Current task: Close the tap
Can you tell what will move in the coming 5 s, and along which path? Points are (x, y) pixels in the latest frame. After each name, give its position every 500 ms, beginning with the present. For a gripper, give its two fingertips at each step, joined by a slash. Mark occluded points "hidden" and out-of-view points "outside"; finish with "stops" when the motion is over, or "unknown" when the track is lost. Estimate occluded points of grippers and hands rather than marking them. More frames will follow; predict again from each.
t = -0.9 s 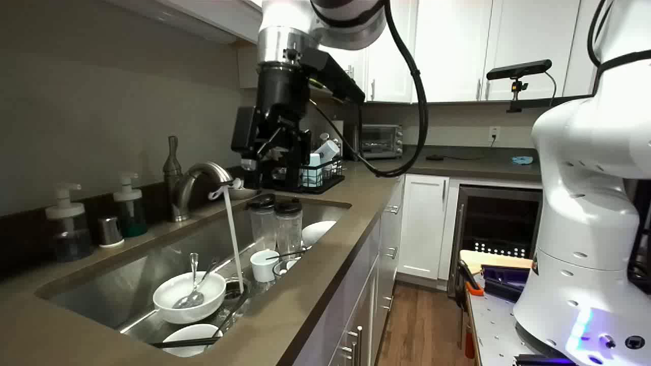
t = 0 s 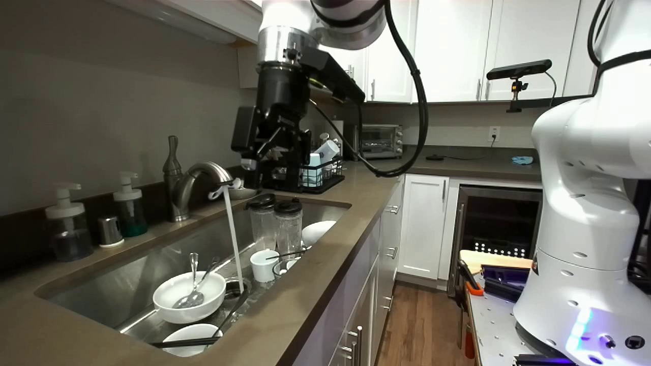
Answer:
gripper: (290, 190)/(253, 189) (290, 190)/(253, 189) (267, 180)/(230, 178) (231, 176)/(197, 179) (202, 169)/(160, 164) (191, 140)/(152, 130) (153, 132)/(117, 124) (128, 135)/(114, 132) (126, 129)/(126, 129) (146, 122)/(145, 122) (155, 126)/(154, 125)

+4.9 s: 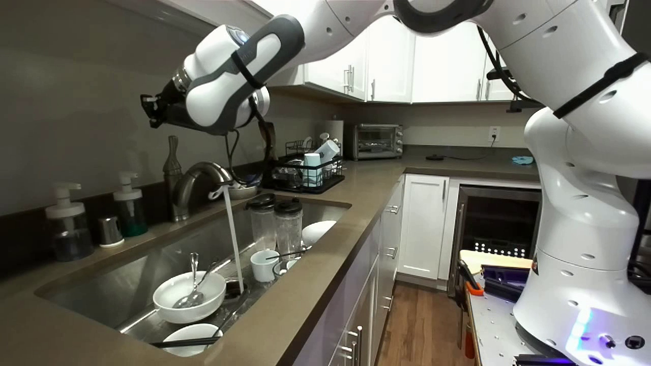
gripper: (153, 125)/(153, 125) (159, 122)/(159, 122) (166, 128)/(166, 127) (166, 136)/(166, 136) (168, 137)/(167, 137) (167, 137)/(167, 137) (169, 138)/(168, 138) (175, 143)/(175, 143) (190, 140)/(189, 140) (204, 136)/(204, 136) (212, 143)/(211, 143)

